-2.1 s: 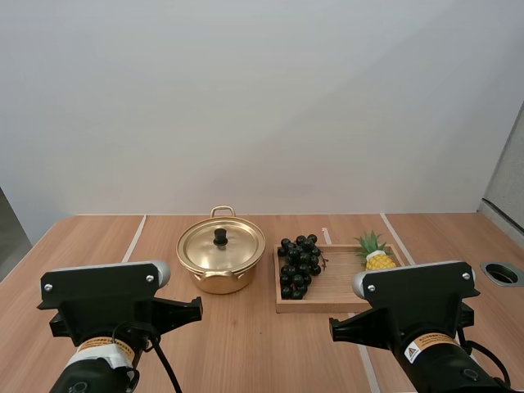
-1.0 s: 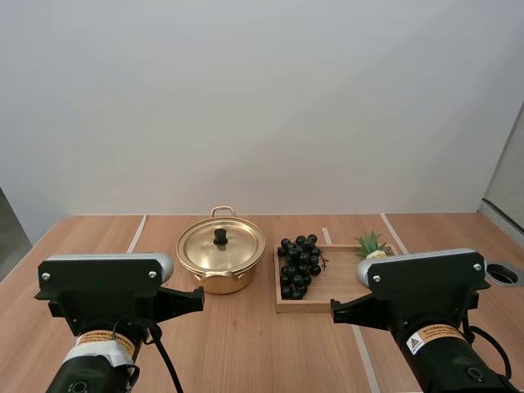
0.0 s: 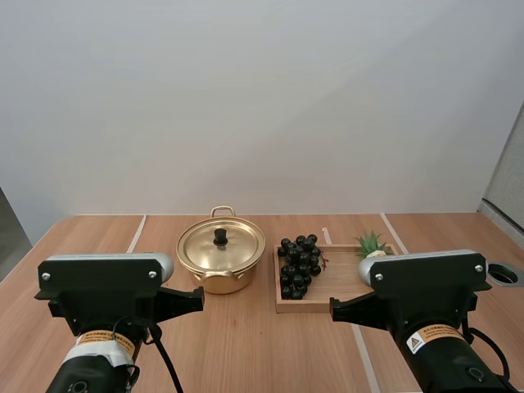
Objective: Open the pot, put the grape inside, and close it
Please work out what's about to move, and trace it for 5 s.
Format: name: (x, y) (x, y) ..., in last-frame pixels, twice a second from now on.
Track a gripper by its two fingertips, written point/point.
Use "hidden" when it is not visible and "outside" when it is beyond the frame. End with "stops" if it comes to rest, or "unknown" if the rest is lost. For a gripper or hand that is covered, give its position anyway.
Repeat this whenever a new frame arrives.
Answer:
robot's left gripper: (150, 259)/(150, 259) (149, 256)/(149, 256) (136, 177)/(136, 177) outside outside outside outside (125, 16)/(125, 16) (142, 75)/(142, 75) (160, 75)/(165, 76) (124, 73)/(176, 77)
robot's right gripper: (378, 266)/(378, 266) (383, 248)/(383, 248) (410, 160)/(410, 160) outside outside outside (367, 95)/(367, 95) (367, 99)/(367, 99) (363, 102)/(363, 102) (353, 101)/(356, 101) (331, 101)/(376, 102)

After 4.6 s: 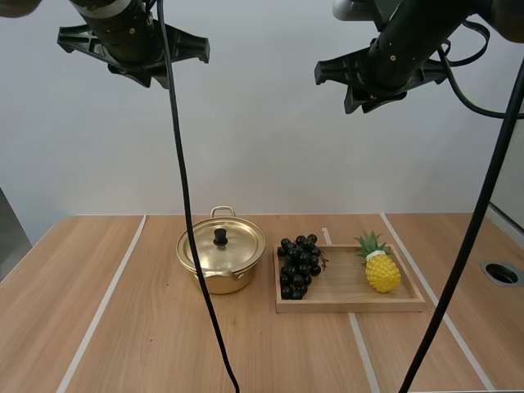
gold pot lid with black knob: (221, 245) (221, 245) (221, 245) (221, 245) (221, 245) (221, 245) (221, 245) (221, 245) (221, 245) (221, 244) (220, 222)
robot's left gripper: (147, 75)/(167, 76) (123, 73)/(175, 77) (152, 145)/(198, 146) (156, 169)/(200, 171) (175, 188)/(215, 188) (187, 210)/(224, 212) (193, 221)/(227, 226) (203, 224)/(235, 228) (206, 224)/(237, 228) (216, 235)/(229, 236) (216, 219)/(228, 219)
robot's right gripper: (347, 101)/(364, 101) (330, 101)/(376, 102) (326, 99)/(371, 102) (326, 104)/(371, 107) (324, 137)/(367, 140) stops

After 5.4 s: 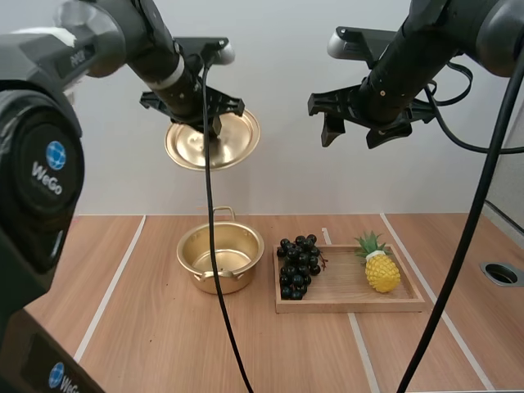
robot's left gripper: (204, 123)/(218, 124) outside outside outside stops
robot's right gripper: (324, 135)/(368, 138) (317, 133)/(361, 137) (310, 145)/(351, 150) (299, 178)/(337, 181) (298, 241)/(334, 232) (284, 243)/(320, 238) (283, 244)/(317, 239) (282, 253)/(316, 249) (286, 262)/(318, 256) (286, 264)/(314, 258) (297, 247)/(307, 245)

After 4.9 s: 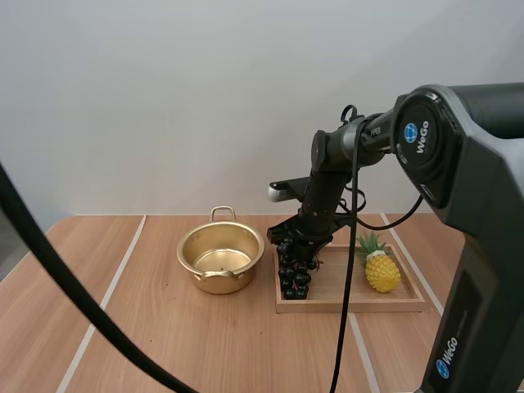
bunch of dark grapes: (296, 269) (296, 239) (289, 207) (256, 183) (228, 210) (213, 235) (214, 253) stops
robot's right gripper: (297, 255)/(307, 252) (299, 227)/(308, 225) (295, 181)/(304, 179) (258, 166)/(266, 163) (231, 188)/(238, 184) (218, 217)/(225, 212) (224, 243)/(230, 239) (237, 252)/(243, 247) (227, 256)/(233, 252) (227, 260)/(233, 256) (222, 261)/(236, 253)

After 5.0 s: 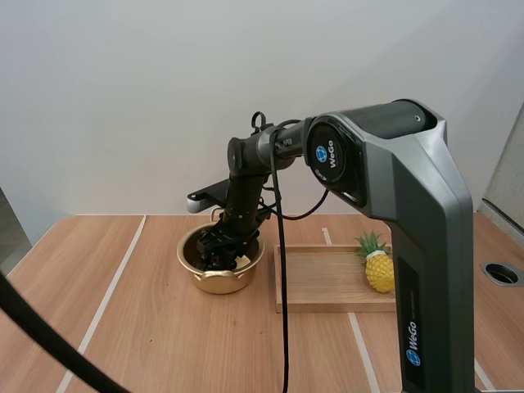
gold pot lid with black knob: hidden hidden hidden hidden hidden hidden hidden (187, 82) (204, 151) (212, 208) (213, 214)
robot's left gripper: outside outside outside outside outside outside outside (177, 62)/(195, 67) (197, 134)/(212, 138) (205, 194)/(218, 197) (207, 201)/(219, 204)
robot's right gripper: (222, 261)/(236, 253) (214, 260)/(241, 245) (203, 187)/(233, 171) (297, 36)/(340, 25) outside outside outside outside outside outside outside

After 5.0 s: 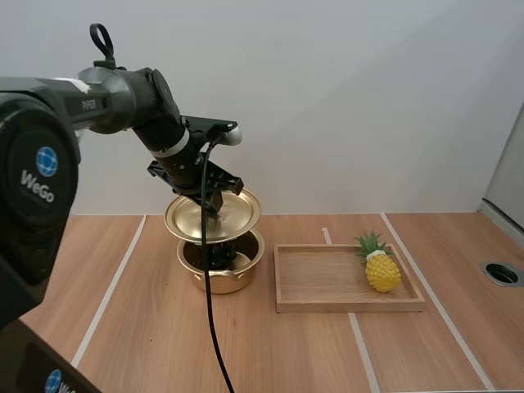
gold pot lid with black knob: (213, 214) (217, 232) (220, 240) (221, 244) stops
robot's left gripper: (207, 201)/(219, 204) (211, 219)/(223, 221) (214, 228)/(226, 229) (215, 239)/(227, 241) (214, 238)/(228, 240) (201, 219)/(233, 226) (197, 199)/(229, 208) outside outside outside (26, 32)/(27, 33)
robot's right gripper: outside outside outside outside outside outside outside outside outside outside (482, 52)/(482, 52)

